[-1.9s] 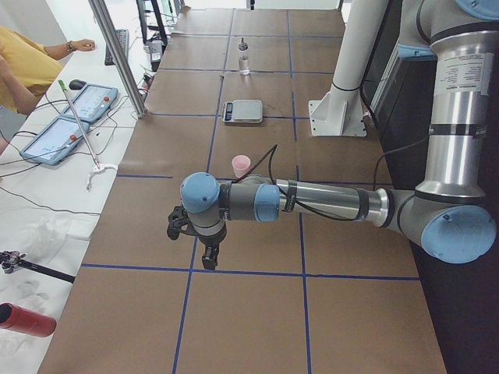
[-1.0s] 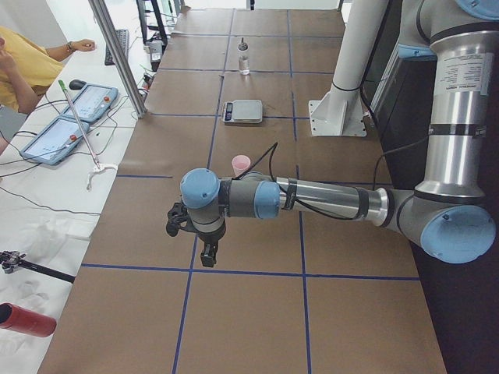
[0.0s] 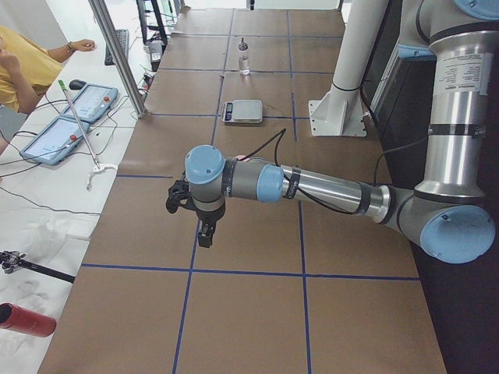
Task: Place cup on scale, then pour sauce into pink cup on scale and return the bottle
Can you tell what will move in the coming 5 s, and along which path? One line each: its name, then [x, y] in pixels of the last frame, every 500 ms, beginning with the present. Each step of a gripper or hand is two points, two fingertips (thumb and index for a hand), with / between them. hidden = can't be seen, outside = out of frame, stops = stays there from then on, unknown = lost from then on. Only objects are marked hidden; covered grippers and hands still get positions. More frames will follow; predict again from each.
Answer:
pink cup: [241, 167] [241, 167] [241, 167] [241, 167] [241, 167] [241, 166] [241, 165] [240, 162] [230, 149] [235, 131] [239, 112]
human hand (with wristwatch) on the right: [90, 42]/[96, 46] [90, 42]/[96, 46] [90, 42]/[96, 46] [90, 42]/[96, 46] [90, 42]/[96, 46] [90, 42]/[96, 46] [90, 42]/[96, 46] [90, 42]/[96, 46] [90, 42]/[95, 46] [79, 49]/[84, 53] [68, 56]/[72, 60]
human hand on the left: [0, 48]/[2, 43] [0, 46]/[2, 40] [0, 44]/[2, 38] [2, 46]/[2, 39] [3, 47]/[3, 41] [6, 50]/[7, 45] [8, 52]/[10, 49] [9, 55]/[13, 53] [10, 61]/[15, 58] [20, 70]/[25, 70] [30, 78]/[36, 82]
robot's left gripper: [209, 245]/[218, 218] [217, 204]/[223, 181] [231, 181]/[235, 161] [235, 177]/[239, 159] [236, 179]/[240, 161] [236, 182]/[241, 164] [239, 180]/[243, 165] [239, 171]/[240, 170] [227, 142]/[227, 142] [235, 109]/[235, 109] [243, 105]/[243, 105]

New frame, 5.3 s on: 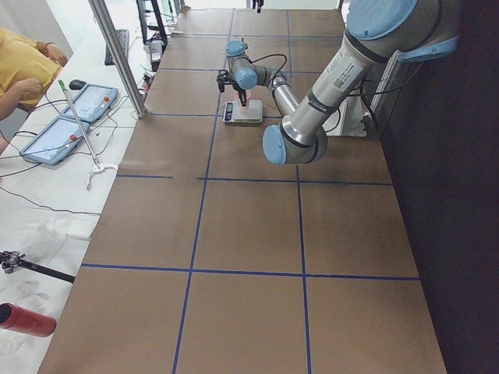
robot's left gripper: [245, 106]/[245, 106] [246, 108]/[246, 104] [247, 106]/[246, 101] [239, 100]/[239, 92] [232, 108]/[232, 100] [228, 115]/[228, 107] [219, 132]/[221, 124] [211, 154]/[216, 144] stops
robot's right gripper: [259, 12]/[254, 8] [259, 13]/[254, 9] [258, 13]/[254, 9] [255, 17]/[252, 13] [252, 31]/[250, 28] [256, 47]/[254, 43] [258, 54]/[256, 49] [256, 57]/[254, 50] [255, 60]/[254, 53] [251, 63]/[251, 55] [248, 66]/[248, 58]

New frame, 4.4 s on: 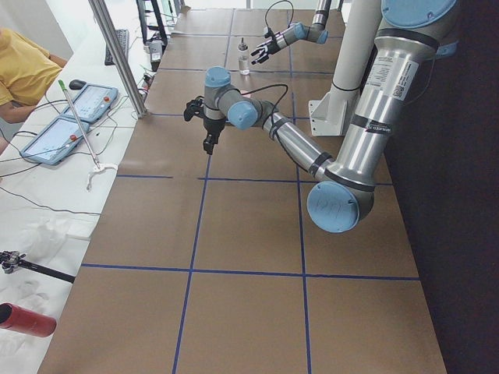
robot's left gripper: [210, 154]/[215, 144] [210, 154]/[216, 143] [209, 154]/[217, 139] [209, 153]/[218, 138] [209, 153]/[218, 138] [209, 152]/[218, 137] [210, 151]/[218, 135] [211, 149]/[220, 134] [207, 153]/[217, 138] [192, 174]/[206, 159] [190, 180]/[204, 165]
robot's right gripper: [252, 62]/[252, 54] [248, 65]/[249, 57] [247, 66]/[248, 58] [246, 65]/[247, 57] [243, 63]/[244, 55] [242, 64]/[243, 55] [241, 65]/[242, 57] [239, 63]/[240, 57] [234, 61]/[234, 53] [233, 65]/[232, 54] [233, 70]/[232, 58]

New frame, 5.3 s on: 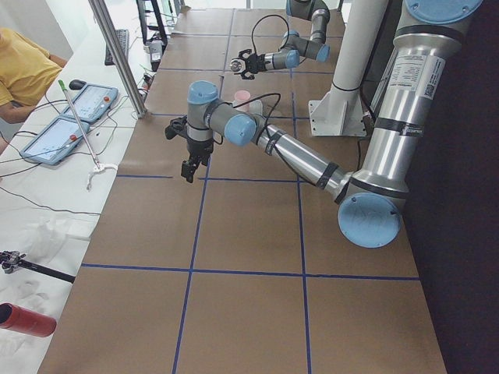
clear glass sauce bottle: [237, 65] [238, 68] [239, 70] [239, 71] [239, 70] [238, 68] [238, 67] [238, 67] [240, 66] [243, 62] [246, 58]
robot's right gripper: [234, 72]/[232, 59] [237, 75]/[235, 62] [237, 73]/[235, 61] [238, 72]/[235, 61] [236, 69]/[233, 60] [236, 67]/[232, 59] [236, 66]/[232, 58] [235, 65]/[232, 56] [237, 70]/[236, 57] [239, 77]/[240, 65] [241, 67]/[244, 59]

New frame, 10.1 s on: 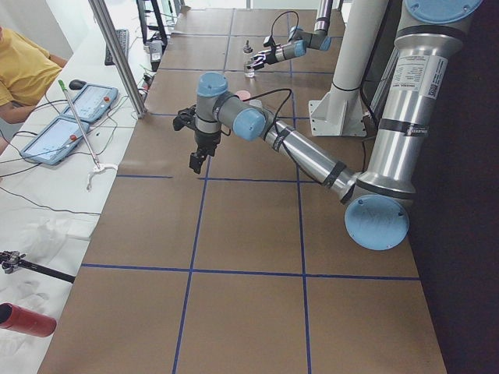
robot's left gripper: [198, 172]/[211, 156] [198, 172]/[211, 156] [200, 174]/[213, 158] [200, 175]/[213, 159] [201, 176]/[215, 160] [201, 182]/[216, 165] [201, 201]/[215, 180] [212, 222]/[222, 198] [215, 252]/[224, 226] [217, 261]/[226, 235] [216, 259]/[225, 233]
robot's right gripper: [248, 67]/[251, 59] [254, 65]/[257, 57] [263, 61]/[265, 53] [267, 55]/[268, 48] [262, 51]/[263, 43] [252, 41]/[252, 33] [242, 23]/[243, 16] [245, 18]/[245, 11] [250, 13]/[249, 7] stops

